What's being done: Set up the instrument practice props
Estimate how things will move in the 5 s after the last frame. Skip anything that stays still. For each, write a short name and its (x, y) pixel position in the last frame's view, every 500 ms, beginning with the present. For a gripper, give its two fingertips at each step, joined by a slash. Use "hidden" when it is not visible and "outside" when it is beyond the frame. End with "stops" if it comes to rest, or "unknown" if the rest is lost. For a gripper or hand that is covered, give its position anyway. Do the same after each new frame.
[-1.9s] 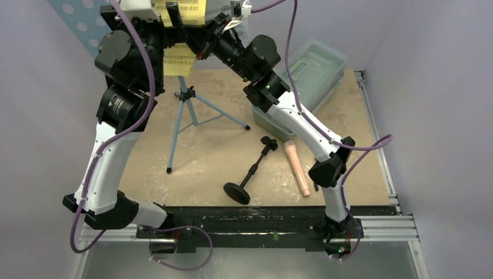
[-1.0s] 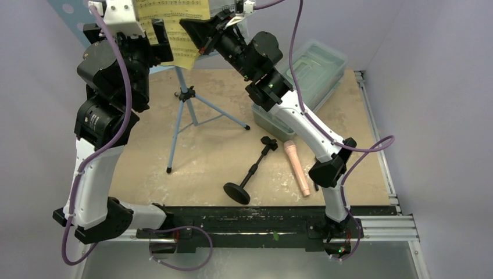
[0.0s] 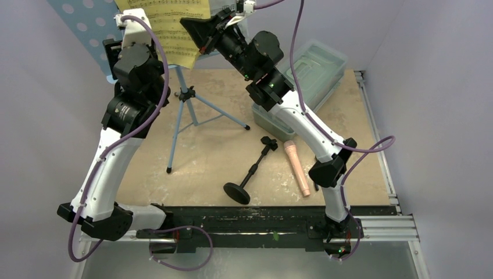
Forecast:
yellow music sheet: (163, 23) (168, 19) (164, 19) (148, 21) (131, 22) (133, 26) (135, 30) (139, 35) (142, 40) (132, 36) (126, 34)
robot's left gripper: (113, 54)/(134, 50) (115, 51)/(120, 50) (118, 52)/(119, 51) (117, 52)/(118, 52) (117, 52)/(119, 52) (117, 55)/(119, 54) (113, 51)/(116, 50) (112, 53)/(118, 52) (114, 56)/(120, 54) (110, 61)/(124, 57) (125, 59)/(146, 56)
robot's right gripper: (182, 19)/(182, 19) (184, 11)/(184, 11) (181, 10)/(181, 10) (166, 19)/(166, 19) (147, 33)/(147, 33) (144, 38)/(144, 38) (147, 37)/(149, 34) (153, 40)/(169, 27) (168, 35)/(169, 35) (157, 26)/(157, 26) (155, 23)/(155, 23)

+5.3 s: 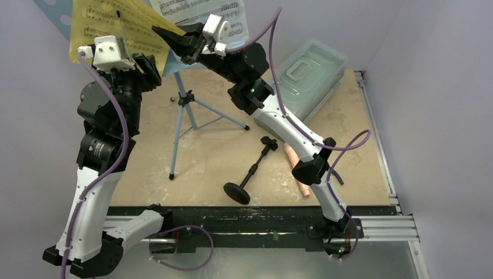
yellow music sheet: (122, 33) (136, 29) (134, 29) (128, 31) (129, 34) (129, 34) (132, 30) stops
robot's left gripper: (132, 58)/(152, 55) (134, 55)/(154, 52) (137, 57)/(156, 54) (131, 53)/(155, 52) (147, 8)/outside outside/(136, 12) (96, 24)/(139, 30) (58, 71)/(94, 49) (79, 68)/(113, 44) (112, 45)/(143, 33) (140, 14)/(180, 40)
robot's right gripper: (152, 27)/(153, 26) (157, 27)/(182, 6) (174, 9)/(174, 9) (171, 2)/(171, 2) (171, 3)/(171, 3) (170, 10)/(170, 10) (173, 9)/(173, 9) (173, 11)/(173, 11) stops

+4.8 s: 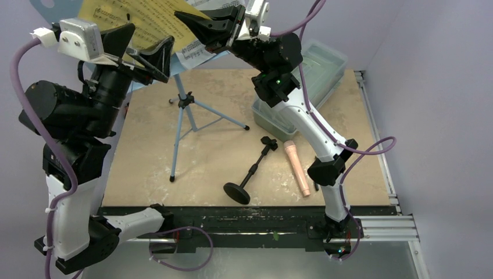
yellow music sheet: (135, 27) (135, 27) (131, 25) (129, 25) (123, 23) (132, 22) (141, 25) (141, 30) stops
robot's left gripper: (135, 23)/(172, 34) outside/(184, 35) outside/(195, 24) outside/(171, 12) outside outside outside outside/(148, 2) outside/(139, 8) (128, 6)/(142, 15) (125, 11)/(140, 20)
robot's right gripper: (176, 12)/(176, 12) (176, 12)/(176, 12) (174, 15)/(174, 15) (174, 15)/(174, 15) (172, 16)/(172, 16) (169, 21)/outside outside (201, 41)/(217, 39) (202, 49)/(218, 42) (204, 23)/(221, 12) (200, 19)/(201, 18)

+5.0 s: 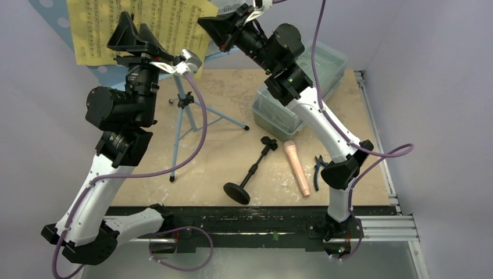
yellow music sheet: (141, 32) (142, 30) (142, 30) (142, 31) (136, 33) (133, 33) stops
robot's left gripper: (126, 12)/(142, 22) (104, 22)/(146, 36) (100, 64)/(127, 61) (121, 81)/(144, 75) (118, 80)/(141, 74) (120, 80)/(142, 73) (122, 80)/(143, 73) (122, 80)/(143, 74) (122, 81)/(144, 75) (119, 82)/(145, 74) (118, 70)/(145, 61)
robot's right gripper: (200, 18)/(200, 18) (200, 15)/(200, 15) (200, 16)/(200, 16) (202, 4)/(205, 1) (195, 5)/(199, 2) (192, 15)/(200, 8) (214, 33)/(228, 29) (202, 53)/(211, 52) (201, 49)/(206, 48) (194, 47)/(194, 47) (195, 46)/(195, 46)

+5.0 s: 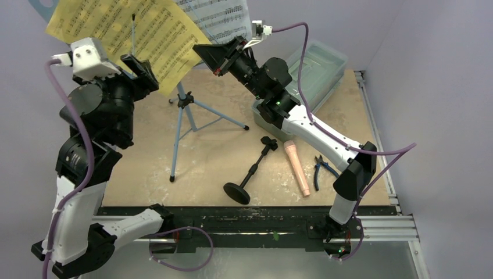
yellow music sheet: (130, 33) (132, 34) (131, 35) (126, 38) (124, 41) (119, 42) (110, 41) (107, 39) (110, 41) (106, 39) (103, 37)
robot's left gripper: (120, 69)/(147, 60) (130, 67)/(147, 62) (130, 61)/(133, 60) (130, 64)/(133, 63) (129, 65)/(131, 64) (129, 68)/(131, 67) stops
robot's right gripper: (195, 46)/(195, 46) (195, 43)/(195, 43) (196, 38)/(196, 38) (193, 39)/(193, 39) (192, 33)/(192, 33) (190, 33)/(190, 33) (183, 39)/(183, 39) (179, 44)/(179, 44) (180, 42)/(180, 42) (176, 60)/(176, 60) (169, 64)/(169, 64)

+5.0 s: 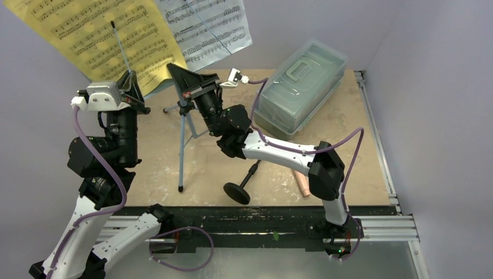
yellow music sheet: (102, 37) (102, 40) (102, 40) (102, 40) (102, 40) (102, 40) (102, 40) (102, 40) (105, 36) (117, 29) (134, 21)
blue tripod music stand: (162, 81) (162, 81) (162, 81) (162, 81) (162, 81) (162, 81) (162, 81) (162, 80) (163, 77) (166, 70) (173, 59)
white music sheet: (201, 23) (200, 24) (200, 24) (200, 24) (200, 24) (200, 24) (200, 24) (200, 24) (202, 21) (206, 14) (212, 7)
robot's left gripper: (131, 69)/(133, 69) (128, 68)/(133, 68) (106, 69)/(133, 67) (95, 82)/(123, 82) (115, 105)/(138, 115) (129, 119)/(150, 133) (130, 132)/(149, 151) (125, 133)/(145, 152) (131, 132)/(151, 150) (135, 128)/(154, 146) (141, 125)/(160, 142)
robot's right gripper: (170, 64)/(170, 64) (163, 69)/(164, 69) (171, 72)/(181, 74) (201, 115)/(221, 105) (202, 156)/(220, 143) (170, 161)/(191, 156) (172, 154)/(185, 152) (177, 145)/(185, 144) (177, 141)/(183, 140) (182, 131)/(186, 129) (188, 119)/(191, 119)

